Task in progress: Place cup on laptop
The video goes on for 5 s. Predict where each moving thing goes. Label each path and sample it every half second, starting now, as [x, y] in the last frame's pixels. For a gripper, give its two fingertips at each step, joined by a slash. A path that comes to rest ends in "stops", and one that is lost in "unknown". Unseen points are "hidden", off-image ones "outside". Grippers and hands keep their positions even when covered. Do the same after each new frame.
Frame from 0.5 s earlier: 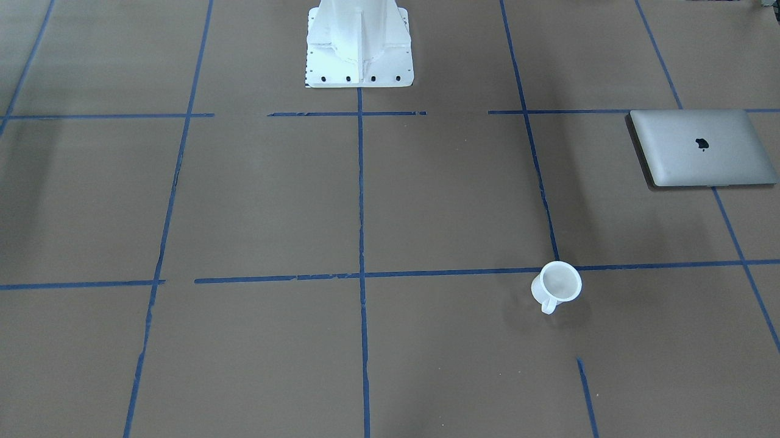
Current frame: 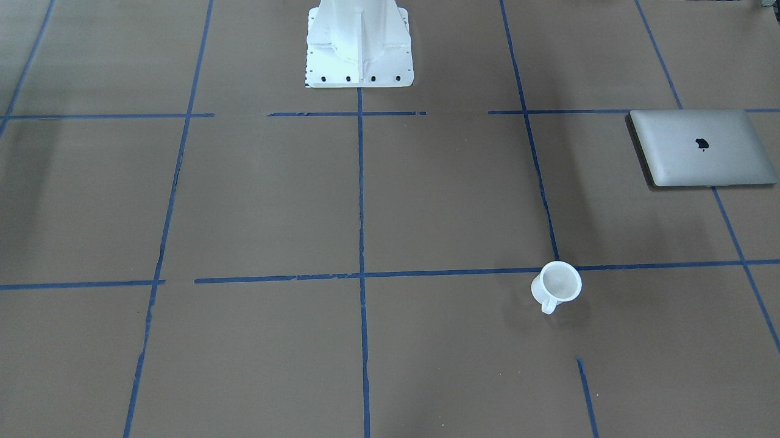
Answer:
white cup with handle: [556, 286] [556, 286] [556, 286] [556, 286] [556, 286] [556, 286] [560, 285] [577, 282] [595, 279] [655, 224] [717, 162]
robot's left gripper: outside outside outside [694, 233]/[644, 207] [602, 292]/[553, 269] [571, 320]/[526, 301] [559, 313]/[520, 297] [551, 308]/[542, 305] [612, 302]/[604, 302] [694, 242]/[686, 241] [717, 177]/[710, 177]

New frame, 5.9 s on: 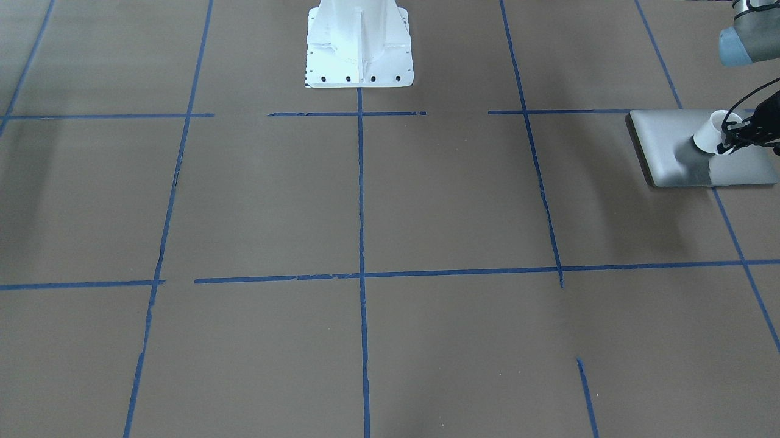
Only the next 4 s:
robot's left gripper: [719, 152]/[713, 151] [727, 154]/[705, 153] [769, 154]/[729, 149] outside outside stops

